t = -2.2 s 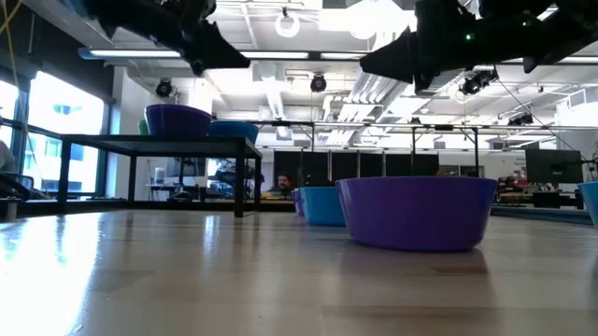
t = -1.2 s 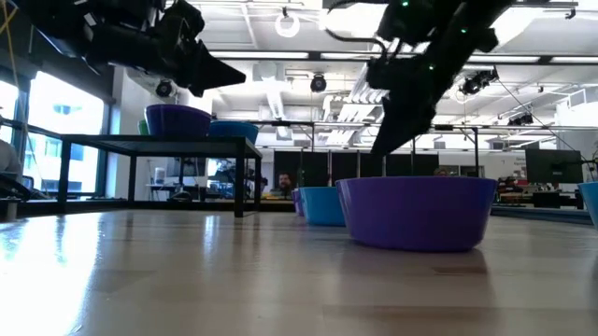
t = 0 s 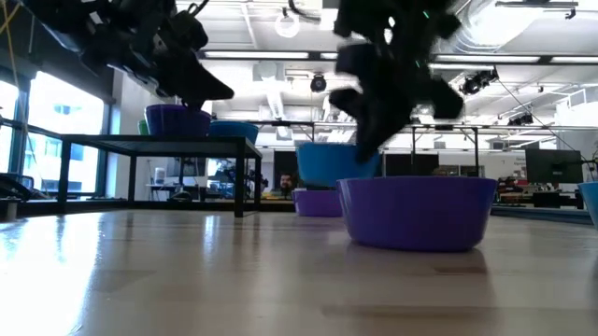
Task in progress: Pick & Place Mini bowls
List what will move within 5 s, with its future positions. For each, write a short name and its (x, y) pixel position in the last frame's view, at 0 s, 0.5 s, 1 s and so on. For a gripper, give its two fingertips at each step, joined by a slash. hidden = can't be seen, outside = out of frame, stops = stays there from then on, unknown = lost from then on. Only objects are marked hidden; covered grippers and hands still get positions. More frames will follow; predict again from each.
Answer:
blue mini bowl: (337, 165) (309, 137) (281, 109) (268, 102) (258, 100) (249, 100) (239, 101) (232, 104) (232, 120) (233, 129) (233, 132)
robot's left gripper: (232, 93)/(232, 93) (240, 84)/(236, 79) (243, 93)/(235, 86) (238, 102)/(230, 98) (230, 97)/(229, 97) (235, 37)/(235, 37) (232, 52)/(232, 52) (233, 97)/(233, 97) (233, 114)/(233, 114) (227, 117)/(227, 117) (224, 111)/(224, 111)
robot's right gripper: (357, 160)/(356, 160) (313, 105)/(313, 105) (296, 85)/(296, 86) (290, 81)/(290, 81) (304, 35)/(296, 41) (358, 43)/(355, 45) (357, 73)/(356, 73) (354, 67)/(354, 67) stops

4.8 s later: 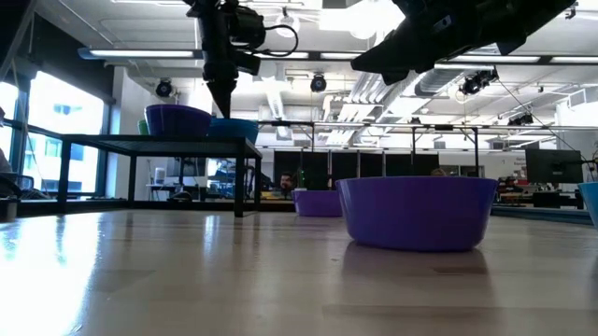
robot's left gripper: (226, 117)/(226, 117) (224, 91)/(224, 91) (283, 60)/(283, 60) (316, 72)/(316, 72) (300, 77)/(300, 77) (299, 71)/(299, 71) (302, 52)/(302, 52) stops
robot's right gripper: (354, 64)/(354, 64) (353, 64)/(353, 64) (369, 72)/(369, 72) (371, 82)/(371, 82) (371, 102)/(371, 102) (421, 98)/(421, 98) (590, 69)/(576, 77) outside outside outside outside

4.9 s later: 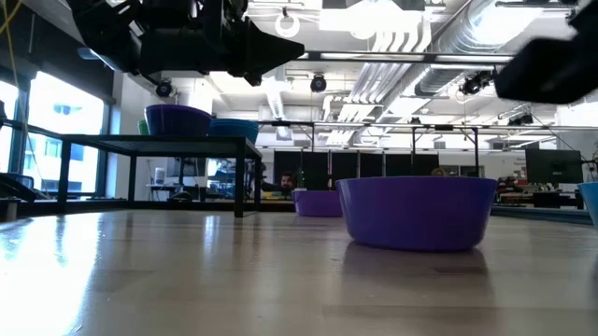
green mini bowl: hidden (451, 23) (364, 121) (340, 163) (323, 199) (323, 206) (322, 206) (322, 206) (322, 206) (322, 206) (316, 206)
robot's left gripper: (303, 49)/(303, 49) (303, 49)/(303, 49) (303, 49)/(303, 49) (303, 49)/(303, 49) (303, 51)/(303, 51) (304, 65)/(304, 65) (307, 80)/(307, 80) (302, 138)/(303, 136) (318, 165)/(319, 166) (313, 178)/(312, 181) (316, 195)/(314, 201)
robot's right gripper: outside (426, 57)/(426, 57) (378, 121)/(378, 121) (365, 167)/(365, 168) (347, 185)/(349, 186) (348, 150)/(349, 151) (389, 115)/(389, 115) (394, 102)/(394, 102) stops

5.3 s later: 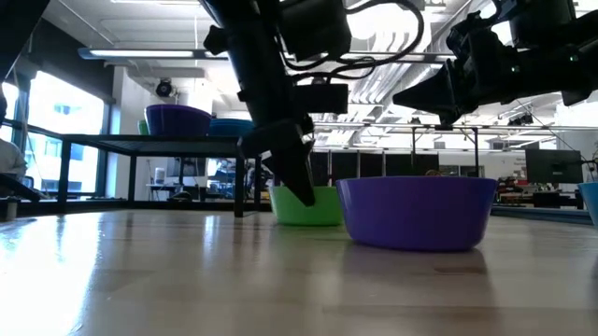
green mini bowl: (309, 205) (316, 153) (311, 86) (266, 30) (189, 66) (167, 102) (165, 113) (164, 123) (163, 125) stops
robot's left gripper: (308, 203)/(308, 203) (314, 159)/(314, 160) (331, 55)/(331, 55) (278, 20)/(278, 20) (205, 62)/(205, 62) (181, 100)/(181, 100) (182, 115)/(182, 115) (176, 115)/(178, 115) (170, 111)/(174, 111) (173, 110)/(173, 110) (225, 67)/(225, 67)

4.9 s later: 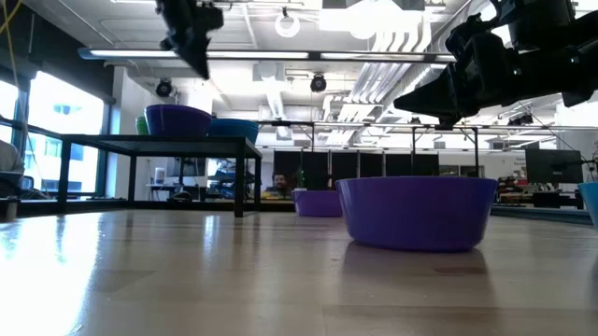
purple mini bowl: (320, 203) (320, 203) (320, 203) (320, 203) (320, 203) (320, 203) (320, 203) (318, 203) (319, 163) (310, 120) (258, 73)
robot's left gripper: (207, 79)/(207, 79) (266, 67)/(266, 67) (298, 92)/(298, 92) (321, 125)/(321, 125) (321, 166)/(325, 166) (324, 170)/(327, 171) (316, 194)/(320, 197) (313, 200)/(315, 202) (325, 175)/(325, 175) (315, 117)/(315, 117) (264, 69)/(264, 69)

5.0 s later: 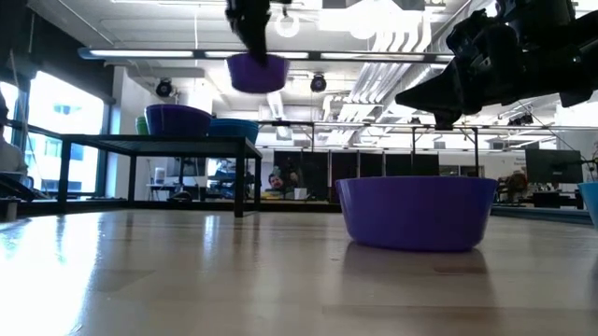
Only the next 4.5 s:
purple mini bowl: (258, 73) (209, 76) (174, 82) (179, 100) (182, 115) (183, 120) stops
robot's left gripper: (264, 69)/(264, 69) (218, 45)/(218, 45) (186, 77)/(186, 77) (186, 97)/(186, 97) (187, 105)/(187, 105) (182, 94)/(184, 93) (177, 89)/(177, 89) (193, 74)/(193, 74) (120, 59)/(118, 57) outside

